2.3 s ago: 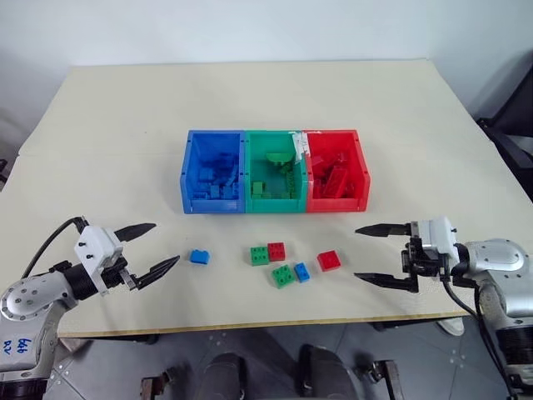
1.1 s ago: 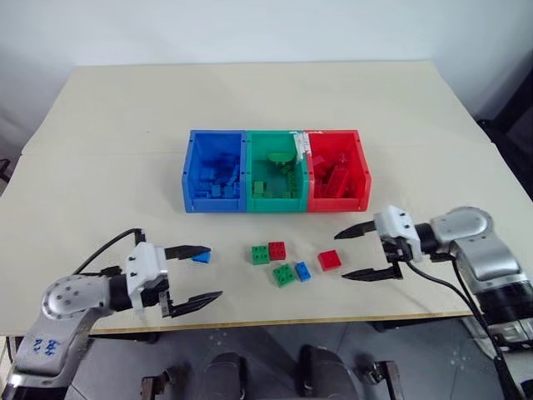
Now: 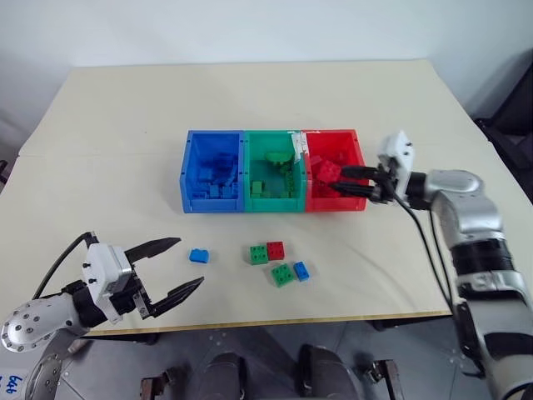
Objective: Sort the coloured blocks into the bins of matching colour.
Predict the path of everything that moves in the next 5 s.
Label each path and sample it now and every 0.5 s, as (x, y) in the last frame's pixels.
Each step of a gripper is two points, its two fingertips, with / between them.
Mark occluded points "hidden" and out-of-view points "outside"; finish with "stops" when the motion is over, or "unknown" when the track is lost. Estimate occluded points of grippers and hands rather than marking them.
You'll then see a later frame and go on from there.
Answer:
red square block: (328, 173) (328, 170) (326, 170) (322, 169) hidden hidden hidden hidden (315, 169) (318, 169) (322, 169)
small blue block: (301, 271) (303, 272) (301, 272) (294, 265) (275, 237) (255, 209) (227, 175) (205, 175) (198, 179) (200, 179) (204, 179)
left gripper: (182, 239)/(204, 277) (192, 237)/(213, 275) (214, 239)/(229, 279) (211, 245)/(222, 285) (191, 245)/(209, 283) (172, 245)/(195, 281) (152, 244)/(182, 274) (166, 237)/(193, 270) (211, 234)/(228, 271) (209, 242)/(225, 282) (194, 254)/(211, 294)
right gripper: (335, 170)/(328, 185) (354, 173)/(341, 203) (360, 207)/(355, 244) (327, 233)/(332, 272) (294, 215)/(296, 246) (262, 197)/(259, 220) (231, 168)/(221, 183) (258, 162)/(252, 199) (348, 216)/(341, 254) (333, 242)/(333, 281) (289, 257)/(299, 298)

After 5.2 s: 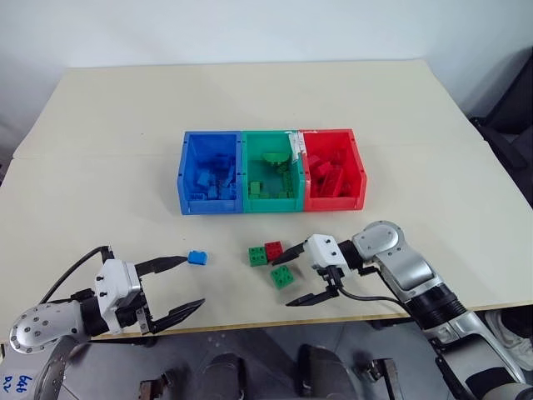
green square block: (282, 277) (282, 284) (268, 168) (266, 177) (268, 175) (266, 175) (265, 175) (263, 175) (263, 176) (266, 175) (270, 175)
red studded square block: (274, 251) (275, 251) (271, 252) (271, 252) (274, 251) (272, 251) (273, 254) (287, 225) (315, 167) (327, 146) (331, 147)
left gripper: (188, 258)/(206, 299) (192, 257)/(210, 300) (170, 243)/(195, 281) (144, 227)/(176, 260) (187, 223)/(207, 260) (199, 230)/(215, 268) (182, 245)/(201, 283) (187, 235)/(208, 273) (199, 223)/(219, 261) (203, 221)/(222, 258) (156, 237)/(177, 272)
right gripper: (272, 263)/(286, 305) (274, 275)/(281, 296) (269, 157)/(259, 177) (277, 142)/(264, 178) (350, 211)/(345, 251) (342, 225)/(338, 262) (282, 240)/(285, 270) (290, 218)/(287, 236) (323, 166)/(312, 189) (341, 154)/(328, 193) (355, 227)/(354, 267)

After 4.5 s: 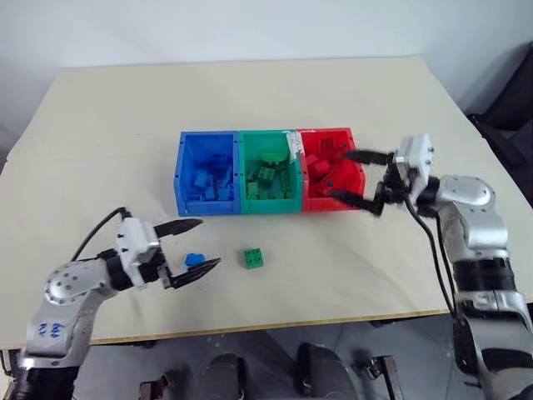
red square block: (321, 169) (324, 170) (329, 170) (330, 171) (331, 171) (329, 170) (329, 170) (331, 172) (325, 170) (330, 171) (331, 171)
small blue block: (201, 179) (206, 178) (211, 177) (212, 177) hidden hidden (211, 177) (213, 177) (207, 178) (211, 177) (212, 177)
green square block: (266, 175) (270, 175) (275, 175) (276, 175) hidden (274, 172) (274, 172) (277, 172) (271, 172) (276, 172) (277, 172)
red studded square block: (327, 146) (331, 147) (336, 148) (338, 148) (339, 148) (336, 148) (336, 148) (340, 148) (332, 147) (338, 147) (339, 148)
green square block: (253, 258) (257, 257) (260, 256) (266, 240) (284, 178) (283, 182) (282, 182) (285, 183) (278, 183) (283, 183) (284, 182)
small blue block: (195, 260) (198, 258) hidden hidden (204, 254) (202, 256) (202, 256) (204, 255) (199, 258) (215, 247) (217, 174)
left gripper: (203, 221)/(222, 258) (156, 237)/(177, 272) (245, 237)/(260, 269) (256, 230)/(268, 253) (272, 170)/(287, 189) (246, 160)/(271, 184) (132, 223)/(156, 252) (166, 239)/(181, 277) (203, 238)/(201, 274) (216, 238)/(219, 256) (214, 169)/(224, 180)
right gripper: (341, 154)/(328, 193) (355, 227)/(354, 267) (371, 228)/(366, 272) (371, 238)/(363, 281) (386, 214)/(363, 249) (383, 203)/(358, 236) (333, 225)/(330, 268) (334, 233)/(336, 277) (354, 245)/(352, 289) (369, 230)/(356, 271) (375, 198)/(353, 237)

